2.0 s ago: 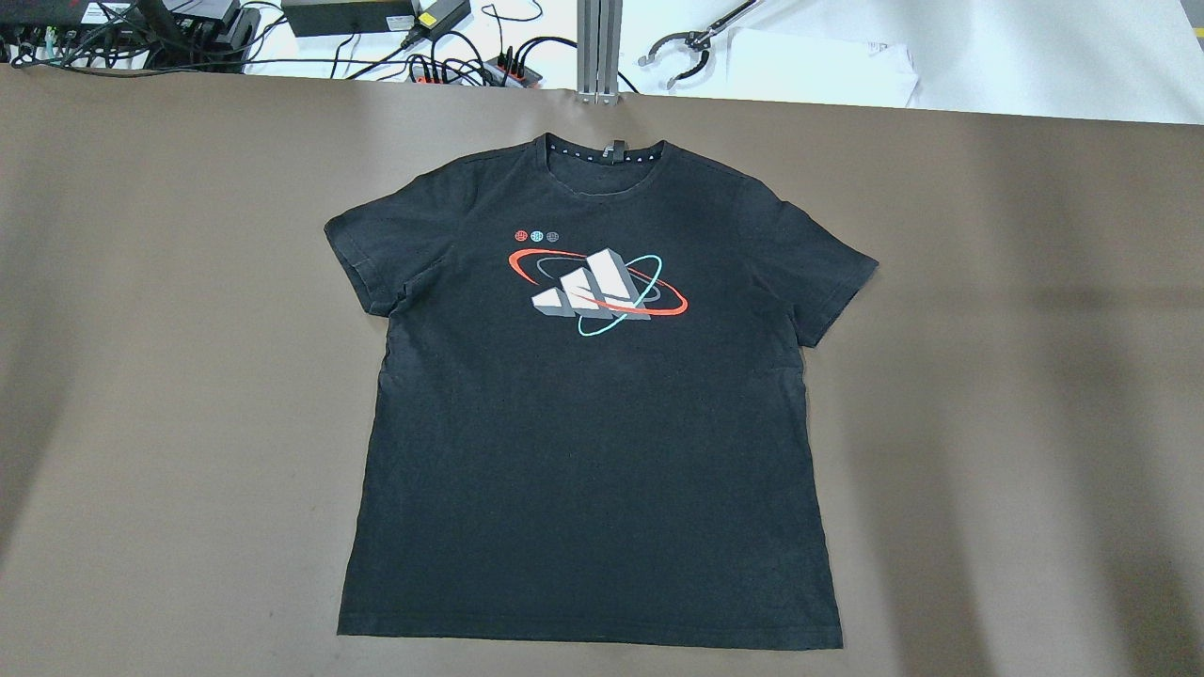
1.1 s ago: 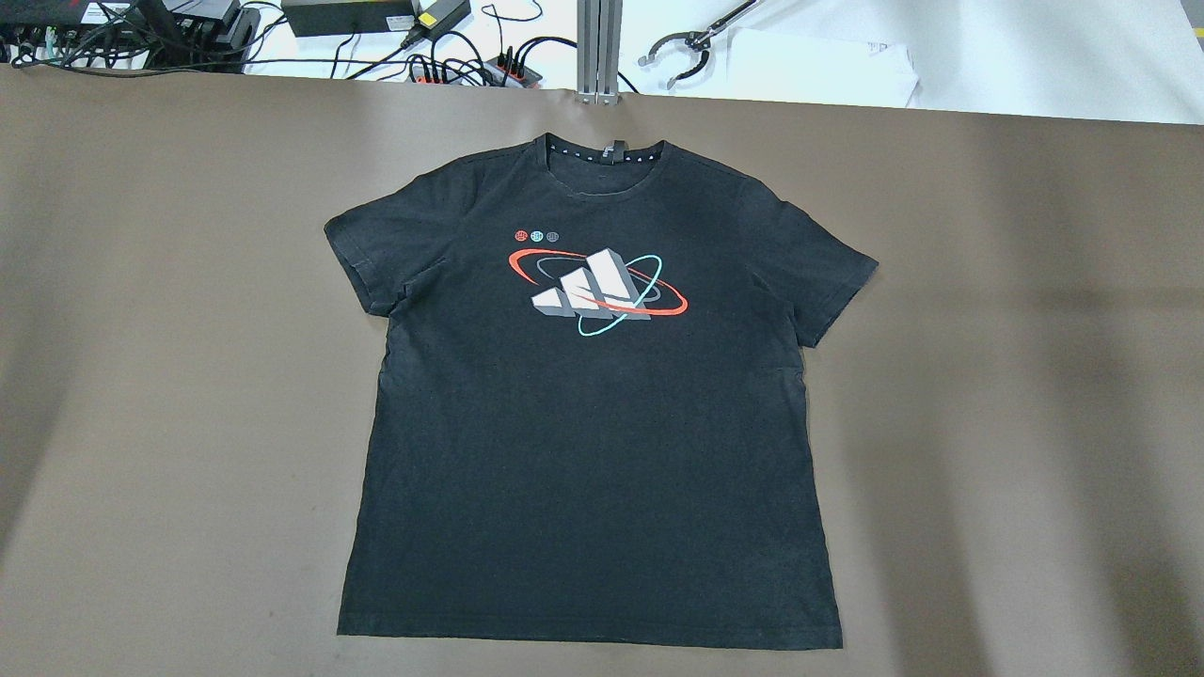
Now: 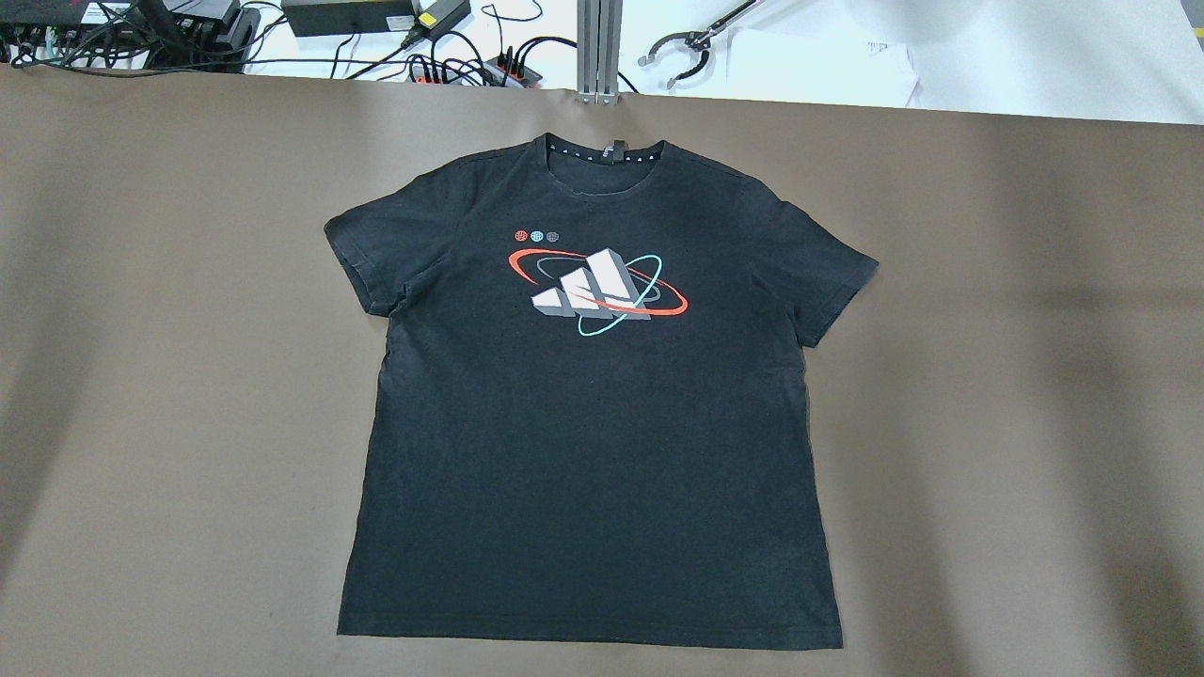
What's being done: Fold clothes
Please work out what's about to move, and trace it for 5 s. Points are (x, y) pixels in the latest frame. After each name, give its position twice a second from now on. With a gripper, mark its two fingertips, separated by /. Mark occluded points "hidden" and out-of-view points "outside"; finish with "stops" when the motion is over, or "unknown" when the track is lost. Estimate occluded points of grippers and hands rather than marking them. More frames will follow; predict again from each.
robot's left gripper: outside outside outside outside outside/(72, 121) (186, 139)/(248, 164) (279, 192)/(332, 213) (306, 220)/(355, 239) (326, 229)/(346, 238) (342, 226)/(343, 227) (369, 212)/(370, 212)
robot's right gripper: outside outside outside outside outside (1037, 245)/(1113, 232) (980, 262)/(1050, 250) (967, 265)/(1036, 254) stops

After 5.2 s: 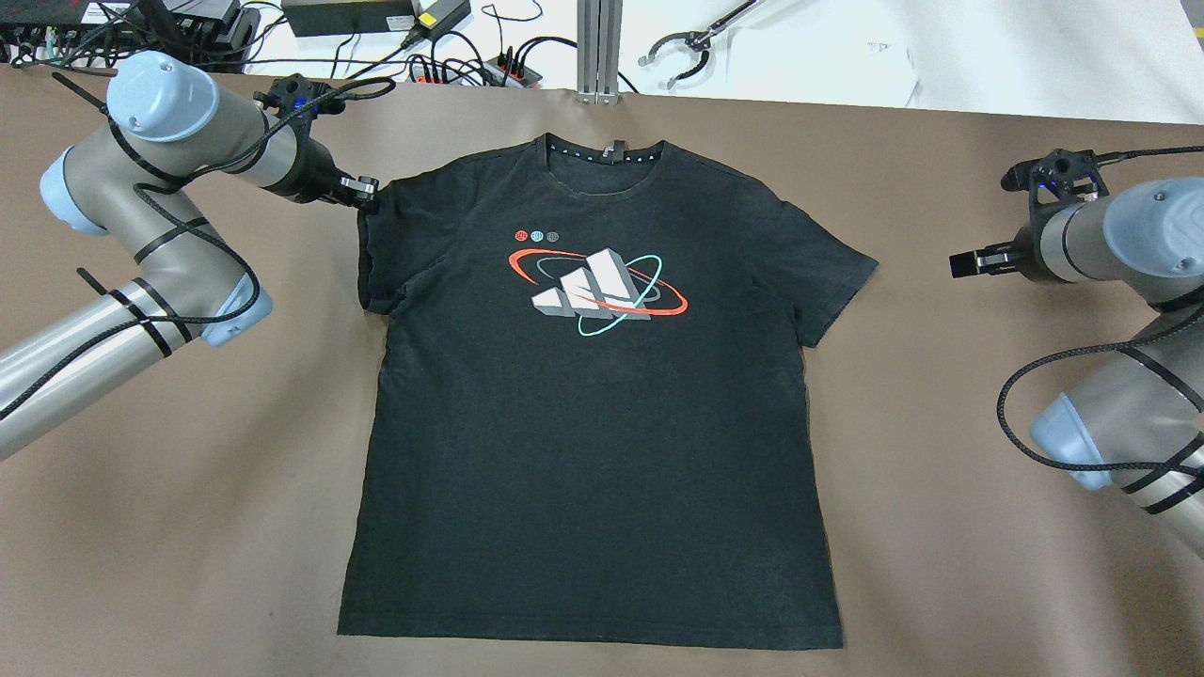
robot's left gripper: (394, 201)/(395, 201) (492, 212)/(493, 212) (546, 254)/(547, 254) (557, 251)/(590, 251) (552, 256)/(616, 255) (550, 261)/(614, 261) (546, 265)/(610, 266) (543, 267)/(606, 268) (540, 268)/(603, 269) (521, 249)/(584, 251) (489, 240)/(550, 244)
robot's right gripper: (961, 266)/(1031, 255) (958, 267)/(1027, 257) (953, 273)/(1021, 263) (946, 276)/(1014, 266) (893, 252)/(953, 251) (853, 241)/(909, 246) (841, 236)/(889, 248) (849, 254)/(889, 265) (857, 255)/(861, 256) (815, 217)/(815, 218) (691, 211)/(691, 211)

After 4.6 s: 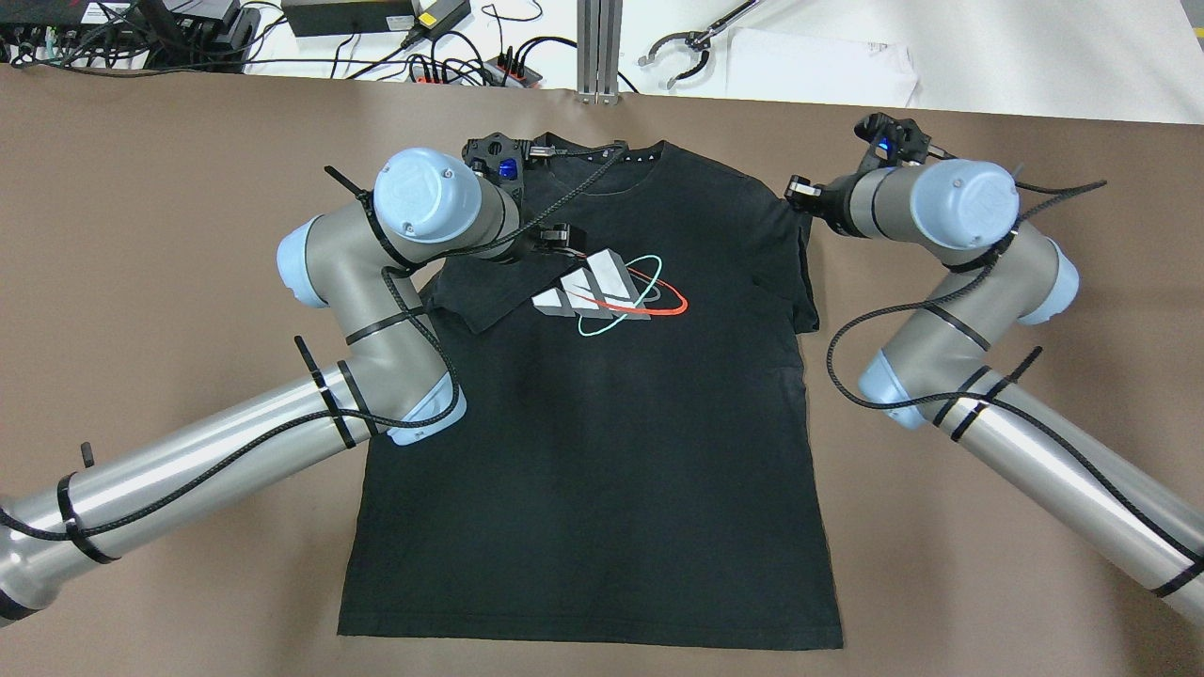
robot's left gripper: (508, 245)/(570, 248) (488, 240)/(549, 244) (489, 240)/(551, 243) (486, 242)/(549, 245) (440, 334)/(503, 328) (415, 482)/(478, 465) (365, 586)/(430, 569) (310, 629)/(372, 615) (316, 628)/(364, 618) (332, 628)/(368, 621) (338, 628)/(368, 621)
robot's right gripper: (792, 203)/(793, 203) (669, 219)/(669, 219) (623, 230)/(644, 239) (646, 260)/(708, 272) (688, 385)/(752, 397) (704, 491)/(768, 514) (754, 566)/(810, 590) (772, 571)/(827, 594) stops

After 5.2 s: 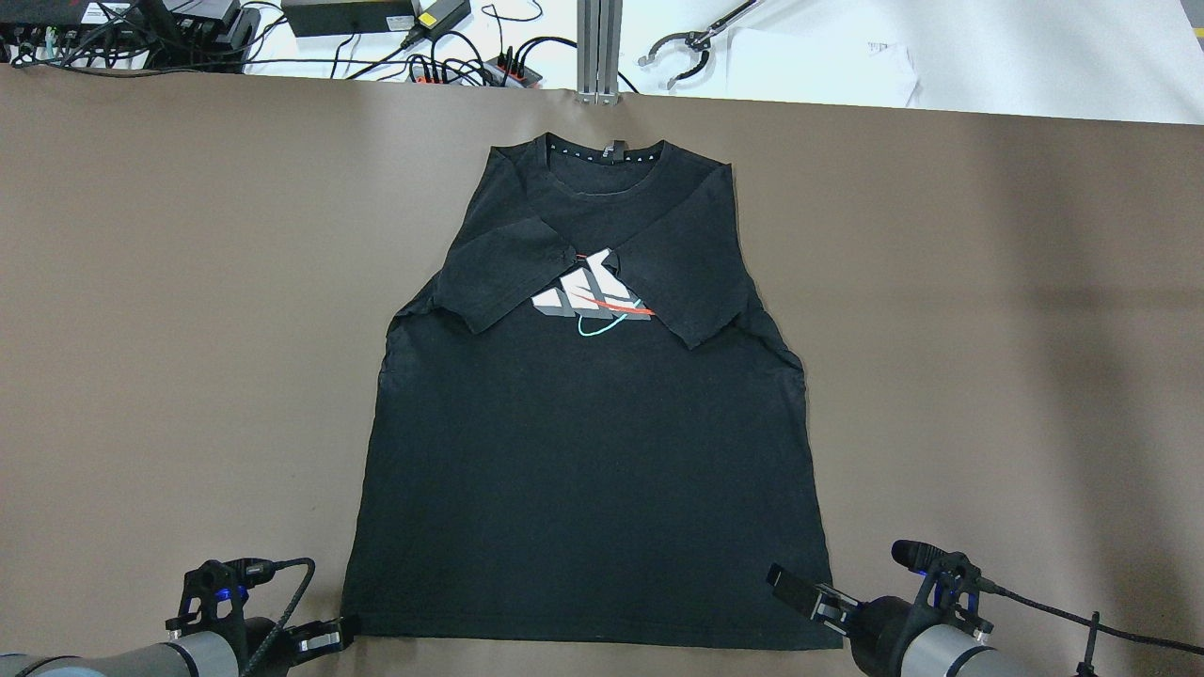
black printed t-shirt: (595, 412) (595, 412) (595, 412) (595, 412) (595, 412) (595, 412) (596, 407) (603, 381) (583, 450) (560, 531) (551, 551)
robot's left gripper: (340, 627)/(364, 622) (347, 625)/(358, 622) (354, 624)/(356, 624) (357, 624)/(359, 624) (358, 624)/(360, 623) (364, 622)/(366, 622) (391, 579)/(393, 579) (432, 429)/(435, 428) (361, 480)/(364, 480) outside (286, 627)/(288, 628)
robot's right gripper: (772, 571)/(828, 595) (772, 571)/(828, 595) (807, 584)/(863, 606) (816, 618)/(865, 637) (822, 631)/(841, 639) (828, 634)/(829, 634) (799, 604)/(801, 604) (797, 498)/(798, 498) (789, 559)/(791, 559) outside outside

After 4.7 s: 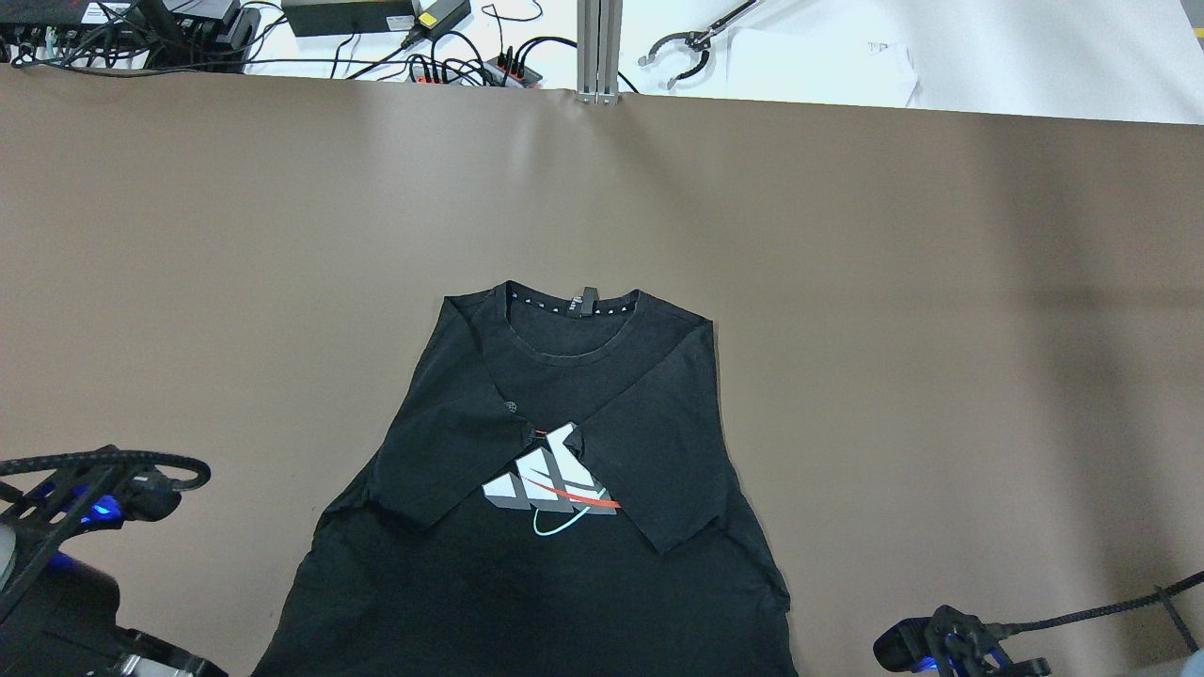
black printed t-shirt: (549, 568) (553, 536) (557, 504) (560, 473) (559, 468) (557, 454) (560, 431) stops
robot's left gripper: outside (326, 538)/(328, 538) (319, 410)/(321, 409) (342, 353)/(344, 352) (354, 331)/(355, 331) (356, 327)/(358, 327) (348, 309)/(350, 308) (325, 300)/(357, 300) (286, 334)/(349, 338) (281, 447)/(337, 457) (305, 483)/(345, 492)
robot's right gripper: outside (804, 640)/(806, 640) (815, 477)/(816, 477) (803, 419)/(804, 420) (781, 390)/(783, 391) (779, 376)/(780, 377) (799, 350)/(801, 350) (784, 345)/(812, 350) (759, 335)/(822, 346) stops

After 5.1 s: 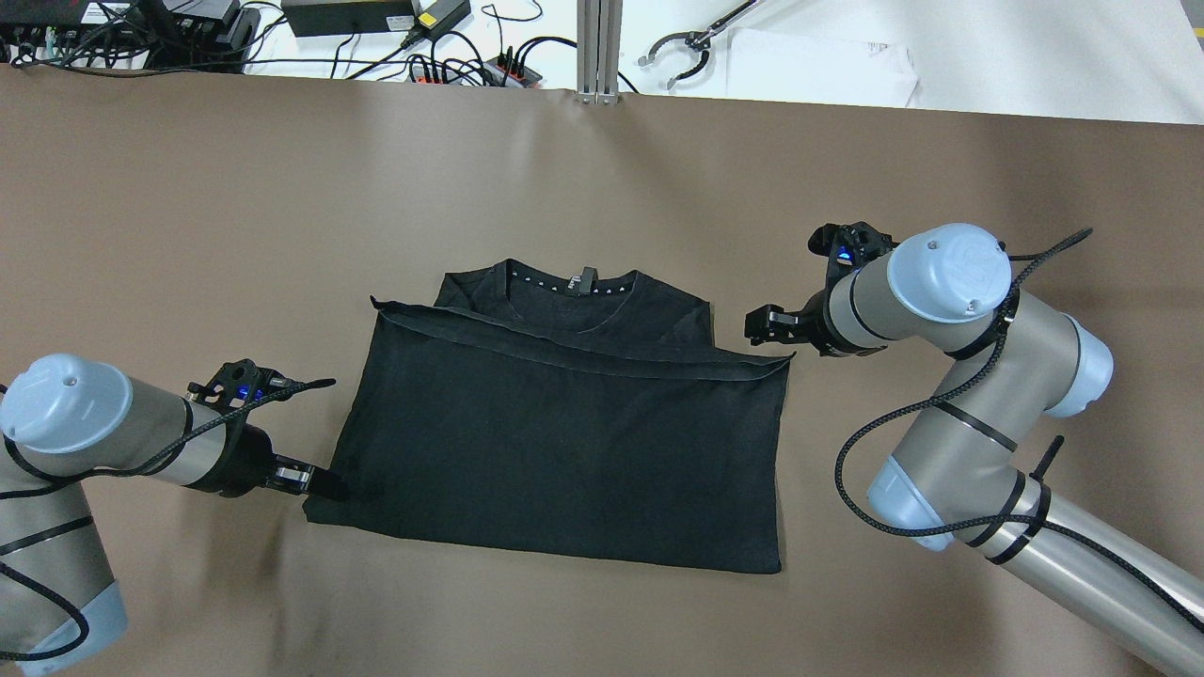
black printed t-shirt: (561, 429) (561, 429) (561, 428) (559, 413) (556, 377) (559, 341) (557, 314) (545, 308) (536, 303) stops
robot's left gripper: (308, 484)/(346, 493) (322, 496)/(346, 502) (338, 502)/(340, 502) (337, 427)/(338, 427) (361, 294)/(363, 294) (444, 200)/(446, 200) (411, 136)/(413, 136) (374, 111)/(402, 120) (330, 103)/(386, 118) (327, 109)/(383, 123) (326, 112)/(381, 126)
robot's right gripper: (756, 338)/(818, 349) (755, 339)/(818, 350) (757, 341)/(819, 351) (756, 340)/(819, 351) (757, 341)/(820, 352) (759, 342)/(821, 353) (760, 342)/(822, 353) (749, 339)/(812, 350) (705, 331)/(760, 358) (664, 314)/(703, 348) (672, 319)/(705, 347)

